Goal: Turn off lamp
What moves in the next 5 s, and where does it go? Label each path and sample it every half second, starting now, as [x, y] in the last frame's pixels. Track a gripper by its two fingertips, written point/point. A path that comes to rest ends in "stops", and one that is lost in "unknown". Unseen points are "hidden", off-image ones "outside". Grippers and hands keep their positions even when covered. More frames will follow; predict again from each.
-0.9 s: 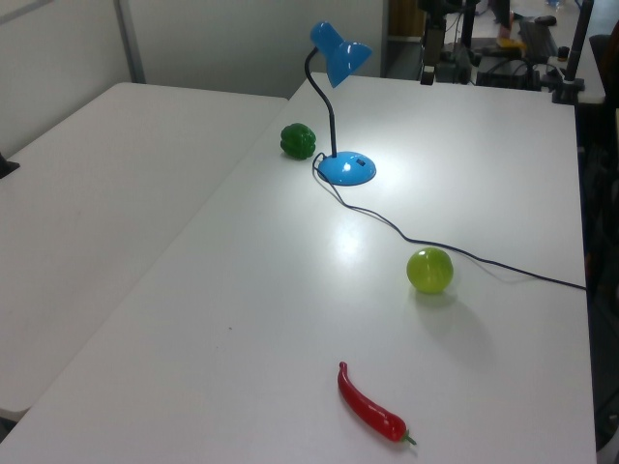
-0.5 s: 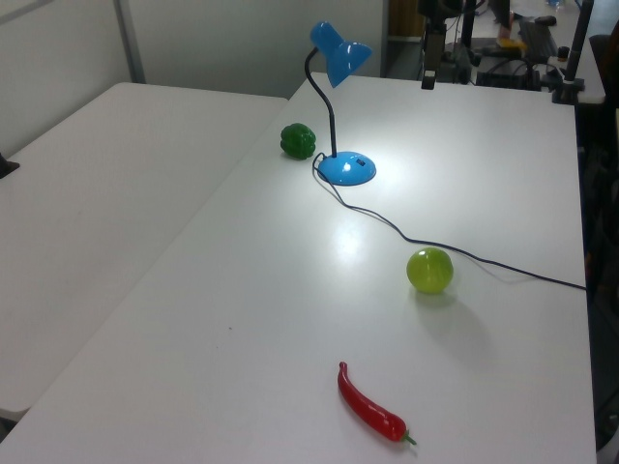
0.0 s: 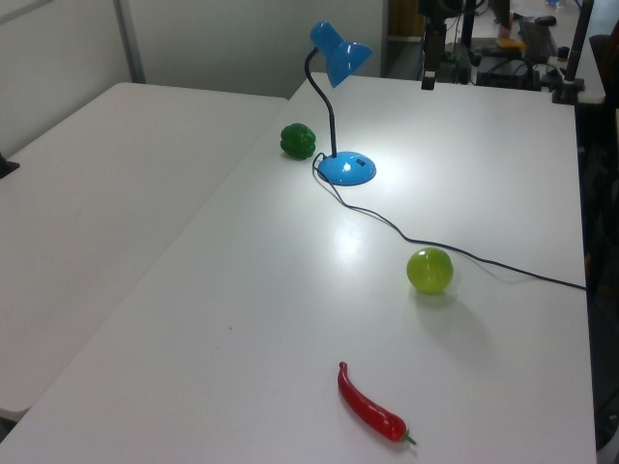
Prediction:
gripper: [429, 71]/[428, 88] [427, 85]/[427, 88] [426, 88]/[426, 88] [441, 92]/[441, 92] [431, 122]/[431, 122] [406, 139]/[406, 140] [382, 147]/[382, 147] [371, 155]/[371, 155] [365, 159]/[364, 159] stops

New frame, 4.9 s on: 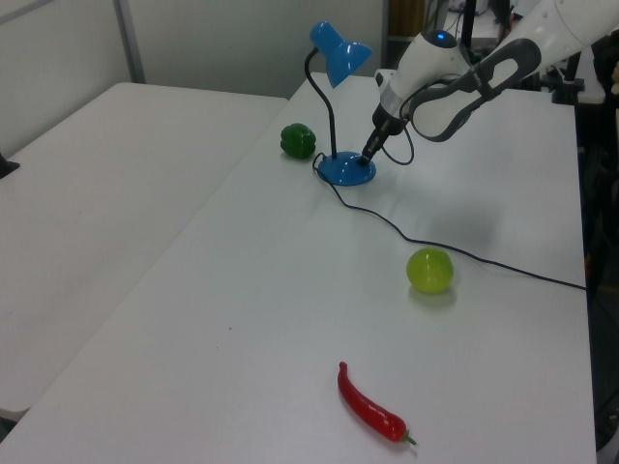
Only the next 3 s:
gripper: [364, 162]/[364, 163] [369, 165]/[368, 166] [412, 153]/[411, 156] [457, 108]/[448, 125] [459, 65]/[440, 76] [439, 70]/[422, 82] unknown

